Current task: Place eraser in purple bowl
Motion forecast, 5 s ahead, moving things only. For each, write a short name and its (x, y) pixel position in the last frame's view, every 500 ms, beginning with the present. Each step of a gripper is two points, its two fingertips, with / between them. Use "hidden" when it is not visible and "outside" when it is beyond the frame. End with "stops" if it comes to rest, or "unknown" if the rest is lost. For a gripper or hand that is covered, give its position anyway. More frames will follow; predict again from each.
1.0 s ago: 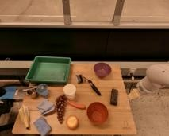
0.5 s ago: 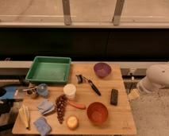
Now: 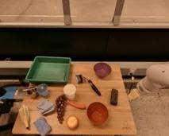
black rectangular eraser: (114, 97) (114, 97) (114, 97) (114, 97) (114, 97) (114, 97) (115, 97) (116, 96) (117, 95) (120, 88) (115, 78)
robot's right gripper: (130, 98)/(144, 90) (130, 98)/(144, 90) (129, 97)/(144, 89) (121, 94)/(135, 86) (114, 94)/(127, 86) (111, 96)/(123, 88) (110, 98)/(123, 90) (112, 99)/(121, 93) (116, 96)/(118, 95) (121, 89)/(122, 89) (125, 79)/(126, 79)

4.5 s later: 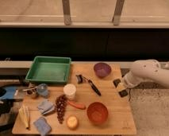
black rectangular eraser: (120, 88) (115, 78) (109, 67) (106, 62) (106, 64) (107, 66) (105, 67) (102, 66) (98, 64) (100, 63) (103, 70)
robot's right gripper: (121, 89)/(122, 89) (125, 79)/(126, 79) (117, 69)/(118, 69) (108, 61)/(108, 60) (109, 61)/(110, 61) (112, 64)/(113, 64) (107, 67)/(107, 66) (104, 67)/(104, 67) (98, 65)/(101, 64) (97, 63)/(105, 60) (100, 62)/(109, 59)

